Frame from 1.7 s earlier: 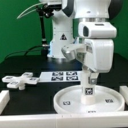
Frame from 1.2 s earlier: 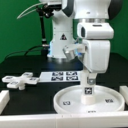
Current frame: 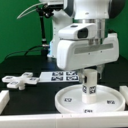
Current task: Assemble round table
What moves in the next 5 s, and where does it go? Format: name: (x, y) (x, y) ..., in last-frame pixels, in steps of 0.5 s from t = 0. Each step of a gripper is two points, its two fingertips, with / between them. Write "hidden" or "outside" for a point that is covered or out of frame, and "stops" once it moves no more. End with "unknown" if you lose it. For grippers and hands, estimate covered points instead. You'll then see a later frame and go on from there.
gripper: (85, 82)/(96, 79) (85, 82)/(98, 80) (83, 81)/(98, 81) (83, 81)/(97, 81) (82, 81)/(95, 82) (80, 80)/(101, 80) (78, 74)/(100, 73) (69, 73)/(90, 70) (60, 75)/(82, 71) (38, 75)/(59, 71) (28, 75)/(48, 71)

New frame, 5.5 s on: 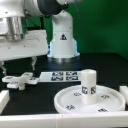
white cross-shaped table base: (21, 81) (21, 81) (21, 81) (21, 81) (21, 81) (21, 81) (21, 81) (21, 80) (30, 73) (46, 62) (63, 55)
gripper: (8, 74)/(29, 71) (9, 75)/(29, 72) (9, 77)/(28, 74) (9, 78)/(28, 75) (10, 80)/(28, 76) (10, 81)/(29, 77) (11, 82)/(29, 78) (14, 82)/(26, 79) (17, 79)/(29, 77) (42, 60)/(56, 58) (50, 57)/(65, 55)

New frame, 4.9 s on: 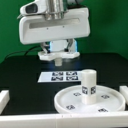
white cross-shaped table base: (59, 57) (79, 50) (89, 57) (89, 59) (89, 64) (88, 68) (88, 68) (88, 68) (88, 68) (89, 67) (90, 67)
gripper: (50, 57)/(65, 55) (67, 51)/(82, 49) (81, 58)/(96, 55) (81, 60)/(96, 57) (80, 65)/(95, 62) (80, 69)/(94, 66) (79, 70)/(94, 66) (79, 70)/(94, 66) (79, 69)/(95, 67) (80, 69)/(96, 68) (84, 68)/(96, 68)

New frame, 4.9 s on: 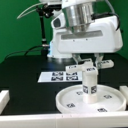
gripper: (83, 68)/(96, 68) (87, 67)/(94, 69) (90, 67)/(90, 70) (91, 67)/(89, 70) (92, 57)/(92, 60) (89, 58)/(96, 60) (85, 60)/(104, 59) (83, 60)/(107, 57) (82, 62)/(105, 57) (84, 64)/(99, 59) (84, 65)/(93, 60)

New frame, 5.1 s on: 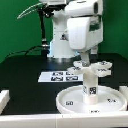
gripper: (87, 66)/(93, 60) (93, 68)/(93, 62) (92, 70)/(93, 64) (90, 69)/(92, 63) (89, 70)/(91, 65) (88, 71)/(90, 66) (88, 71)/(89, 67) (84, 70)/(93, 67) (83, 70)/(97, 68) (82, 69)/(98, 68) (83, 68)/(97, 69)

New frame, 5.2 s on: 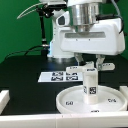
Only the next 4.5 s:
gripper: (84, 68)/(96, 70) (87, 67)/(93, 70) (89, 67)/(92, 71) (90, 57)/(98, 61) (89, 60)/(104, 62) (85, 62)/(109, 61) (84, 63)/(107, 60) (85, 64)/(104, 59) (87, 65)/(97, 59) (92, 66)/(93, 60)

